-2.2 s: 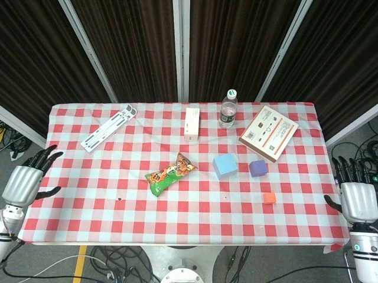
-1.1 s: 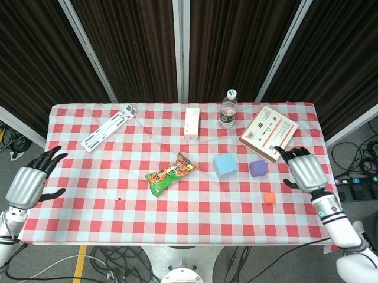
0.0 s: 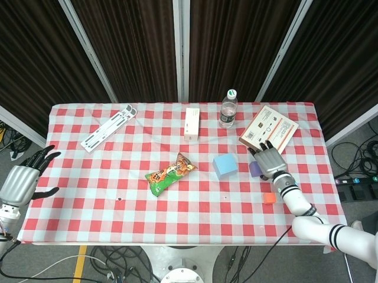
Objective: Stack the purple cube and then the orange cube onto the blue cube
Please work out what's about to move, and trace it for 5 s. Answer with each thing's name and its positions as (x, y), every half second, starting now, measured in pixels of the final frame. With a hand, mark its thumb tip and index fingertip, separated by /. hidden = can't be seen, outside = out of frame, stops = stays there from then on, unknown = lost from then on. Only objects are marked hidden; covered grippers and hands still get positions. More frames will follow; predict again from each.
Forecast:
purple cube: (258, 169) (258, 169) (256, 167) (246, 157) (235, 151) (230, 160) stops
left robot hand: (58, 188)/(60, 153) (57, 187)/(59, 152) (57, 187)/(58, 151) (56, 186)/(56, 150) (54, 186)/(54, 150) (51, 185)/(51, 149) (51, 186)/(50, 150) (51, 186)/(50, 150) (51, 186)/(50, 149) (54, 185)/(53, 148) (57, 186)/(56, 150)
right robot hand: (260, 177)/(249, 149) (259, 177)/(248, 151) (257, 174)/(247, 150) (248, 165)/(237, 139) (237, 159)/(224, 132) (232, 167)/(217, 142) (231, 169)/(217, 144) (230, 169)/(215, 143) (235, 169)/(219, 140) (260, 171)/(249, 136) (275, 200)/(266, 168)

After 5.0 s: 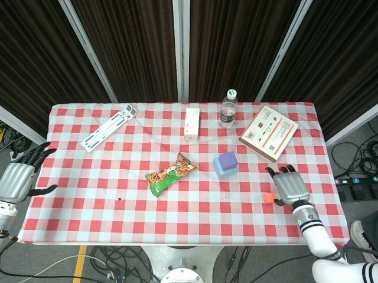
orange cube: (269, 198) (269, 198) (269, 198) (269, 198) (269, 198) (269, 194) (260, 174) (245, 158) (238, 154) (234, 154) (231, 155)
left robot hand: (57, 186)/(56, 150) (56, 185)/(55, 149) (55, 185)/(54, 149) (55, 184)/(54, 148) (55, 184)/(54, 148) (55, 184)/(54, 148) (56, 183)/(54, 147) (54, 182)/(53, 146) (54, 180)/(53, 144) stops
right robot hand: (275, 200)/(266, 168) (275, 204)/(263, 176) (273, 207)/(260, 180) (269, 205)/(256, 179) (269, 205)/(257, 180) (268, 201)/(258, 176) (259, 181)/(247, 153) (245, 164)/(233, 137) (237, 160)/(226, 135) (233, 160)/(221, 135) (230, 161)/(217, 137)

